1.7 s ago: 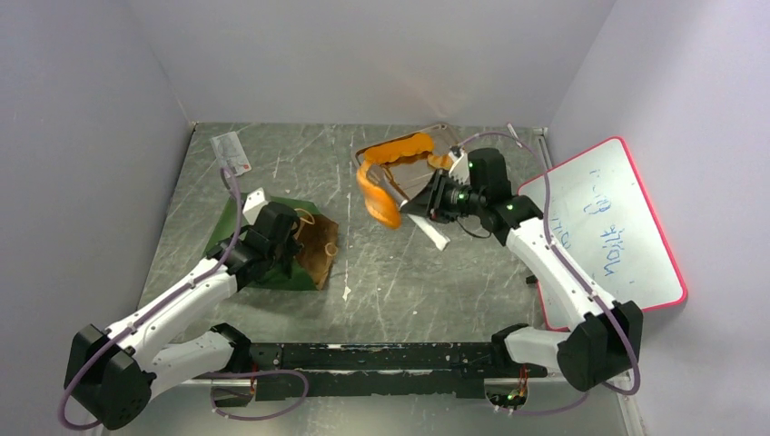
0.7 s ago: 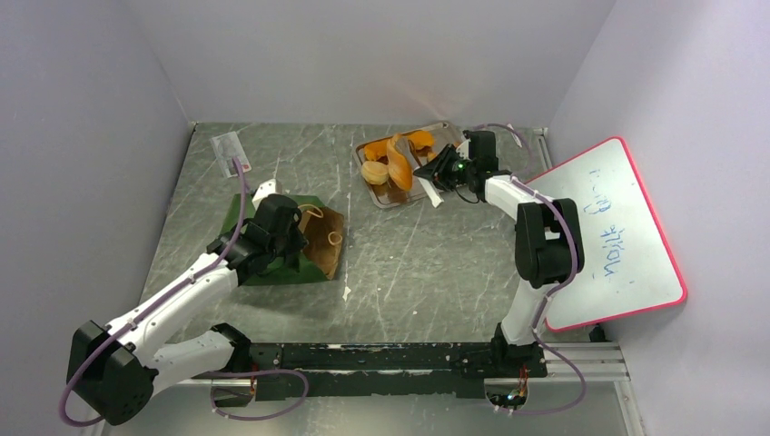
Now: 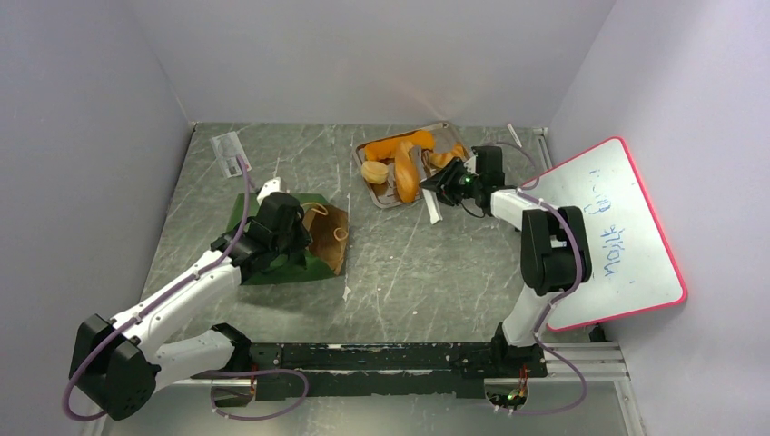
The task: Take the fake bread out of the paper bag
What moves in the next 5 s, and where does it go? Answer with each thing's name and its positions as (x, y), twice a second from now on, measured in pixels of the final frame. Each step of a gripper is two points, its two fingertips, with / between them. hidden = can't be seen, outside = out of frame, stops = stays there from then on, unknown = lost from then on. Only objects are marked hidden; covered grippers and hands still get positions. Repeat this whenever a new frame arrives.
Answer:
metal tongs with white handles: (428, 190) (437, 188) (440, 189) (433, 194) (426, 200) (418, 206) (411, 212) (403, 218) (396, 223) (389, 229) (381, 235)
robot's right gripper: (422, 185)/(428, 192) (428, 172)/(433, 179) (424, 190)/(429, 194) (395, 264)/(400, 264) (375, 302)/(380, 300) (357, 299)/(363, 297) (344, 268)/(351, 269) (331, 254)/(339, 260) (325, 249)/(332, 258) (321, 237)/(328, 247) (315, 239)/(323, 250)

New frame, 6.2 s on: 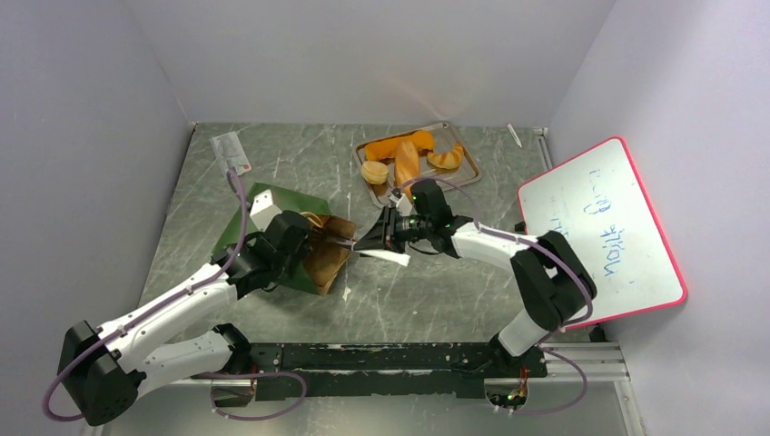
metal tongs with white handles: (363, 249) (362, 257) (361, 266) (359, 274) (358, 282) stops
robot's left gripper: (301, 242)/(305, 240) (289, 241)/(292, 239) (288, 241)/(292, 239) (305, 255)/(308, 254) (308, 258)/(312, 258) (310, 260)/(313, 259) (311, 258)/(314, 257) (312, 258)/(315, 258) (312, 258)/(315, 257) (303, 258)/(307, 257) (302, 256)/(306, 255)
robot's right gripper: (357, 248)/(360, 252) (374, 252)/(378, 255) (366, 254)/(370, 257) (357, 268)/(361, 270) (351, 283)/(356, 286) (346, 285)/(354, 291) (346, 286)/(356, 291) (331, 282)/(342, 288) (325, 287)/(328, 289) (341, 287)/(343, 288) (349, 282)/(353, 284)

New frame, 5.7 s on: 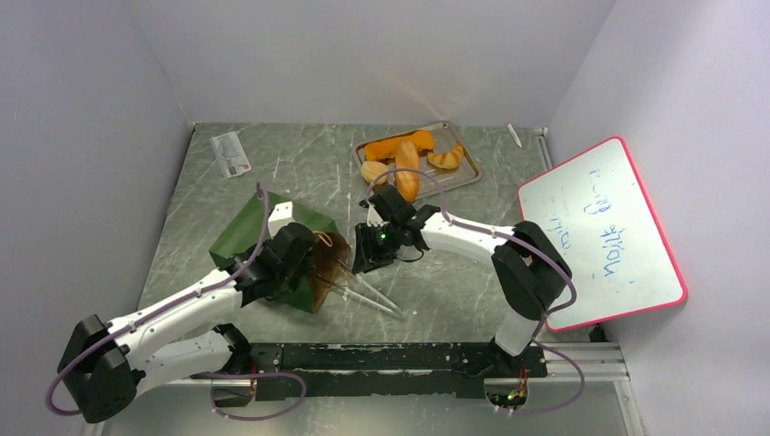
robot's right gripper: (354, 271)/(363, 270) (355, 269)/(372, 262) (357, 293)/(379, 277) (357, 294)/(377, 278) (357, 291)/(363, 286) (354, 286)/(360, 281) (364, 287)/(372, 282) (358, 290)/(367, 284) (362, 296)/(373, 289) (373, 303)/(385, 295) (382, 303)/(394, 295)

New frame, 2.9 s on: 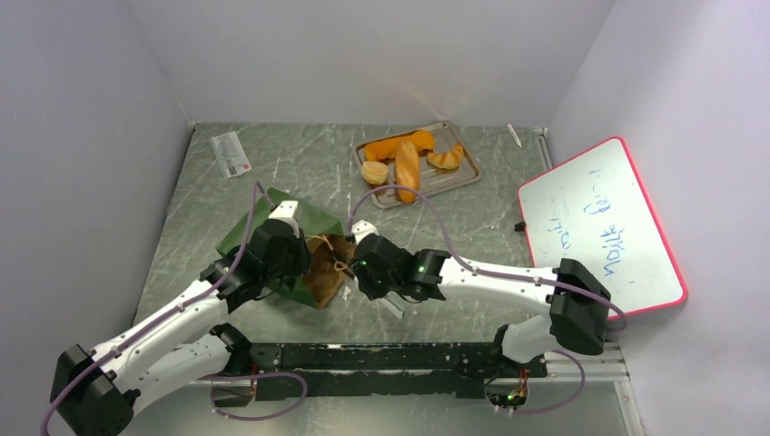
metal tongs with white handles: (362, 287) (359, 285) (356, 282) (353, 280) (350, 278) (347, 276) (344, 274) (341, 272) (338, 269) (337, 277) (338, 290)
robot's right gripper: (362, 286)/(369, 281) (360, 288)/(368, 282) (361, 295)/(371, 288) (370, 301)/(382, 294) (379, 302)/(391, 295) (385, 299)/(398, 292) (373, 287)/(386, 281) (355, 278)/(367, 273) (340, 274)/(354, 272) (333, 274)/(348, 272) (329, 278)/(344, 276)

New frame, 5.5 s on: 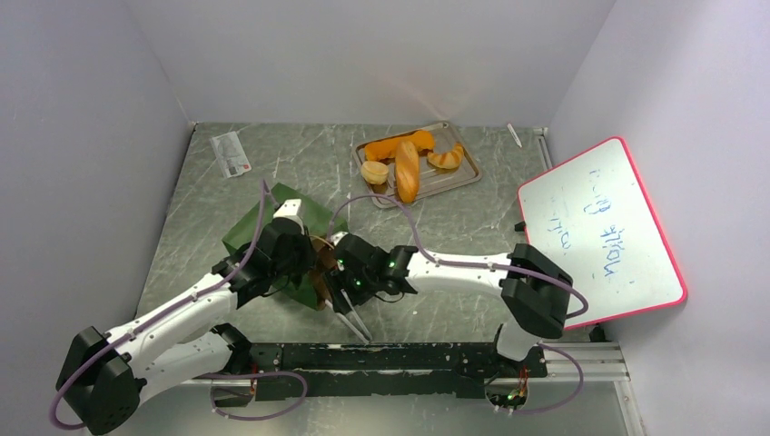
green paper bag: (290, 246) (295, 246) (297, 246) (295, 245) (296, 246) (311, 238) (326, 232) (310, 234) (275, 241) (262, 248) (272, 242)
striped croissant: hidden hidden hidden hidden hidden hidden hidden hidden hidden (349, 231) (377, 181)
metal tongs with white handles: (339, 305) (343, 305) (338, 306) (340, 306) (349, 310) (362, 312) (372, 311) (371, 299) (372, 285) (396, 279) (411, 236)
robot's left gripper: (315, 253)/(318, 253) (318, 255)/(321, 255) (318, 255)/(321, 255) (316, 255)/(319, 255) (309, 253)/(313, 253) (319, 246)/(323, 246) (333, 242)/(337, 241) (313, 244)/(316, 243) (293, 248)/(297, 247) (282, 246)/(285, 244) (283, 241)/(287, 239)
robot's right gripper: (335, 308)/(355, 294) (336, 312)/(356, 295) (331, 309)/(342, 300) (339, 308)/(343, 305) (347, 307)/(353, 303) (358, 311)/(364, 307) (372, 313)/(378, 309) (377, 298)/(384, 294) (370, 286)/(377, 283) (399, 292)/(406, 289) (404, 242)/(412, 240)

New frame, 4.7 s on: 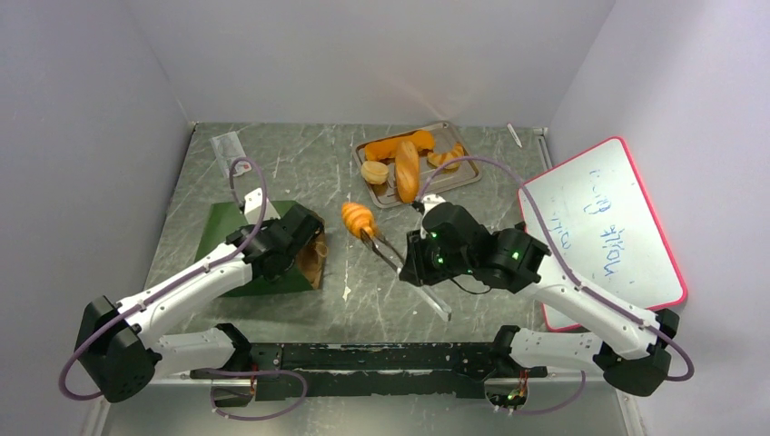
green paper bag: (261, 248) (281, 236) (311, 242) (328, 247) (326, 247) (326, 247) (326, 247) (326, 247) (326, 247) (323, 240) (319, 236)
striped croissant: (359, 220) (394, 144) (418, 137) (430, 140) (428, 146) stops
metal tongs with white handles: (405, 272) (416, 202) (431, 185) (437, 180) (432, 192) (433, 203) (435, 201) (442, 204) (451, 195) (443, 215) (426, 231)
robot's left gripper: (281, 245)/(284, 242) (295, 229)/(299, 228) (320, 228)/(324, 229) (323, 239)/(326, 241) (322, 240)/(325, 241) (322, 241)/(325, 242) (322, 241)/(325, 243) (321, 242)/(325, 244) (322, 244)/(325, 245) (320, 237)/(323, 237) (319, 231)/(322, 231)
robot's right gripper: (404, 273)/(412, 271) (413, 203)/(422, 202) (442, 172)/(449, 173) (434, 179)/(441, 180) (430, 194)/(437, 195) (430, 203)/(440, 206) (432, 204)/(444, 207) (438, 210)/(450, 213) (445, 192)/(457, 195) (438, 213)/(448, 215) (422, 232)/(432, 232)

